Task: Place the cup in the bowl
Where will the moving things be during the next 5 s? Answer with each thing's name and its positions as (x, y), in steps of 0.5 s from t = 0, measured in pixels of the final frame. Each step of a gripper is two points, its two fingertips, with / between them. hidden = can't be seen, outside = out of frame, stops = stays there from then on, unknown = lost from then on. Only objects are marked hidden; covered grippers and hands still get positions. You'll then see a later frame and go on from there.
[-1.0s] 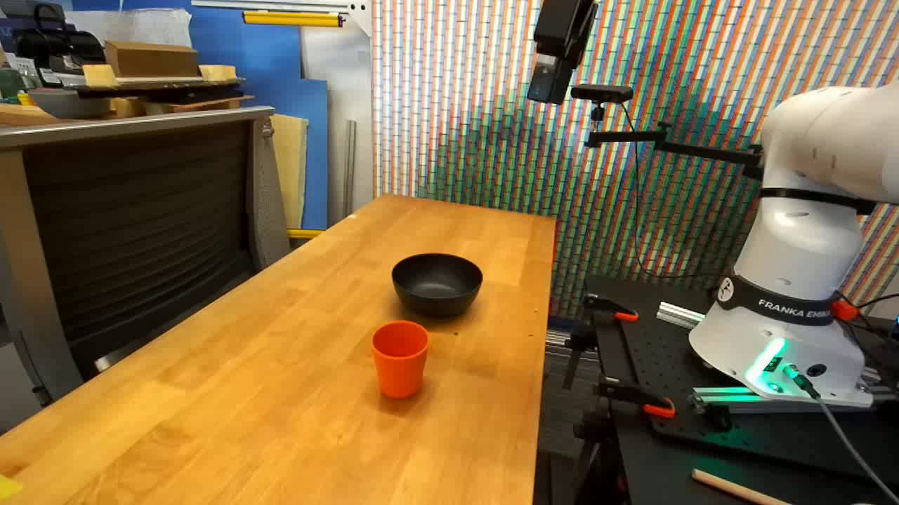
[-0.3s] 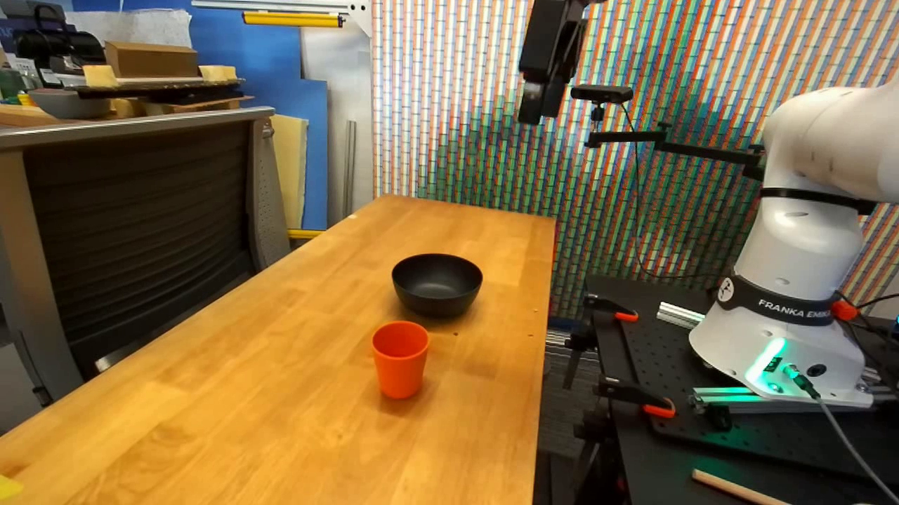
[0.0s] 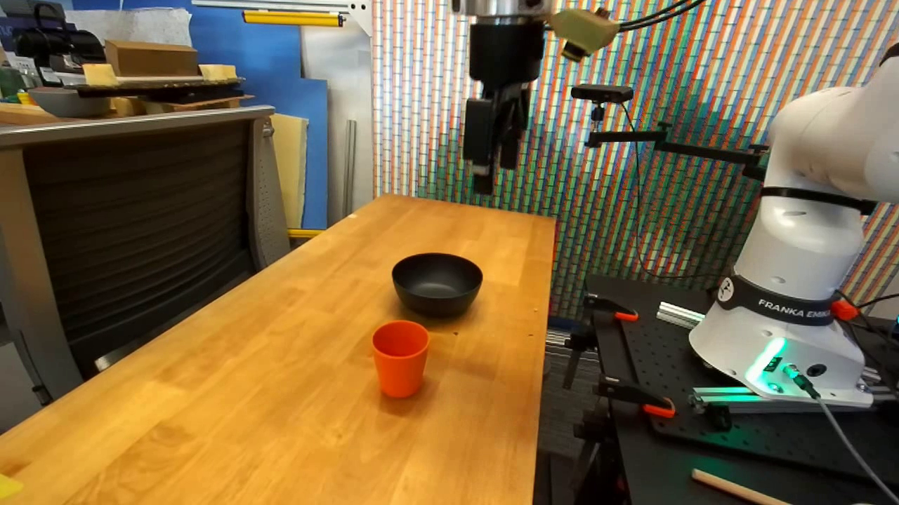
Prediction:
orange cup: (400, 358) (400, 358) (400, 358) (400, 357) (395, 351) (392, 317) (401, 233) (427, 221) (424, 243) (422, 265) (424, 282)
gripper: (506, 167)/(484, 191) (434, 227)/(407, 258) (411, 287)/(383, 322) (426, 315)/(401, 346) (421, 323)/(411, 334) (399, 310)/(398, 311) (416, 213)/(414, 214) (450, 209)/(448, 210) (452, 253)/(450, 254) (438, 271)/(431, 274) (436, 251)/(403, 265)

